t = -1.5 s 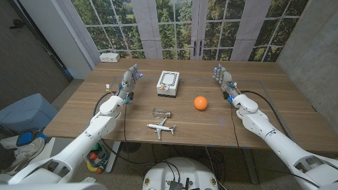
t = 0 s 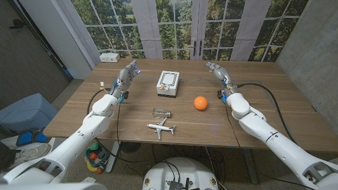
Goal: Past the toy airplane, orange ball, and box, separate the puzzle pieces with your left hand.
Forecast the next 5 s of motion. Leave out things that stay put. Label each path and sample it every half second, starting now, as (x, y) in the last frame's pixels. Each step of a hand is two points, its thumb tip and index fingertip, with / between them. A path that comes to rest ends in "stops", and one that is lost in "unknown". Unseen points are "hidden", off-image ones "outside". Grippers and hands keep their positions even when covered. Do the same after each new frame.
right robot hand: (210, 71)/(206, 64) (204, 70)/(204, 63) (198, 69)/(202, 62) (193, 72)/(198, 63) (188, 76)/(192, 65) (184, 80)/(187, 69) (182, 85)/(183, 75) (181, 89)/(181, 79) (178, 90)/(178, 80) (174, 91)/(175, 82) (173, 93)/(172, 83)

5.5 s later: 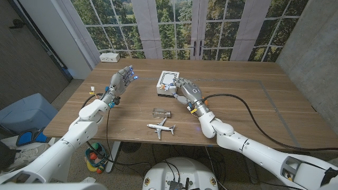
orange puzzle piece: (163, 86) (163, 86) (163, 86) (162, 86) (162, 86) (163, 86) (165, 85) (168, 83) (171, 81) (172, 79) (172, 76)
light blue puzzle piece: (167, 88) (167, 88) (167, 88) (167, 88) (166, 88) (167, 87) (169, 84) (172, 82) (174, 79) (175, 77) (175, 73)
left robot hand: (137, 78)/(132, 66) (137, 77)/(132, 66) (137, 77)/(132, 66) (137, 77)/(132, 66) (137, 77)/(132, 65) (138, 77)/(132, 65) (138, 77)/(133, 65) (140, 76)/(136, 64) (142, 75)/(138, 64) (143, 74)/(142, 62) (147, 74)/(148, 63)
right robot hand: (172, 93)/(170, 84) (171, 93)/(169, 84) (171, 93)/(167, 85) (170, 92)/(166, 85) (169, 90)/(165, 86) (168, 87)/(166, 85) (170, 85)/(168, 83) (172, 82)/(171, 80) (174, 79)/(173, 77) (176, 77)/(175, 73) (177, 73)/(176, 70)

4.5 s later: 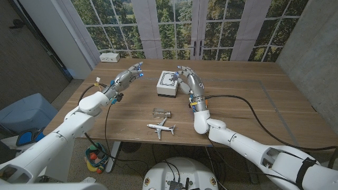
orange puzzle piece: (172, 79) (172, 76) (172, 73) (172, 72) (172, 70) stops
light blue puzzle piece: (175, 77) (175, 73) (176, 70) (175, 68) (174, 66) stops
left robot hand: (143, 74)/(142, 62) (147, 74)/(148, 63) (152, 73)/(154, 63) (157, 73)/(160, 63) (162, 72)/(163, 63) (167, 74)/(167, 64) (171, 75)/(170, 66) (173, 75)/(169, 68) (173, 74)/(169, 68) (172, 73)/(169, 68) (170, 72)/(170, 69)
right robot hand: (176, 77)/(175, 73) (177, 73)/(176, 70) (178, 70)/(177, 66) (178, 68)/(176, 64) (177, 66)/(175, 63) (177, 65)/(175, 62) (176, 65)/(175, 62) (176, 65)/(174, 62) (176, 64)/(175, 61) stops

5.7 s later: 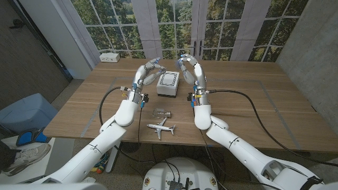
orange puzzle piece: (165, 70) (160, 70) (154, 71) (148, 72) (146, 75) (145, 79) (144, 83) (143, 86) (143, 88) (143, 90) (155, 97)
light blue puzzle piece: (178, 64) (180, 64) (181, 67) (183, 70) (186, 73) (190, 77) (191, 81) (192, 85) (192, 88) (191, 91) (190, 97)
left robot hand: (165, 71)/(165, 69) (159, 71)/(160, 68) (153, 72)/(154, 69) (147, 73)/(149, 71) (144, 76)/(146, 73) (143, 80)/(144, 77) (142, 83)/(143, 81) (142, 86)/(142, 84) (142, 88)/(142, 85) (142, 89)/(142, 87) (143, 90)/(142, 80)
right robot hand: (180, 64)/(179, 60) (182, 64)/(181, 61) (183, 67)/(183, 64) (185, 70)/(185, 66) (188, 73)/(188, 70) (192, 77)/(191, 75) (193, 81)/(193, 79) (194, 85)/(193, 82) (193, 88)/(193, 86) (192, 91)/(192, 88) (191, 90)/(191, 85)

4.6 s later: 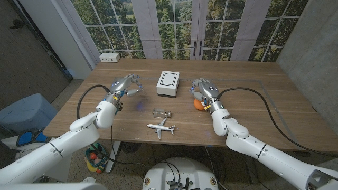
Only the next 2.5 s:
orange puzzle piece: (143, 90) (158, 99) stops
light blue puzzle piece: (191, 91) (190, 98) stops
left robot hand: (142, 90)/(142, 87) (143, 90)/(142, 79) (146, 84)/(140, 70) (145, 77)/(139, 64) (140, 72)/(137, 61) (135, 69)/(135, 60)
right robot hand: (192, 91)/(192, 88) (190, 90)/(190, 84) (186, 86)/(191, 79) (189, 80)/(193, 73) (195, 76)/(196, 69) (201, 73)/(199, 65)

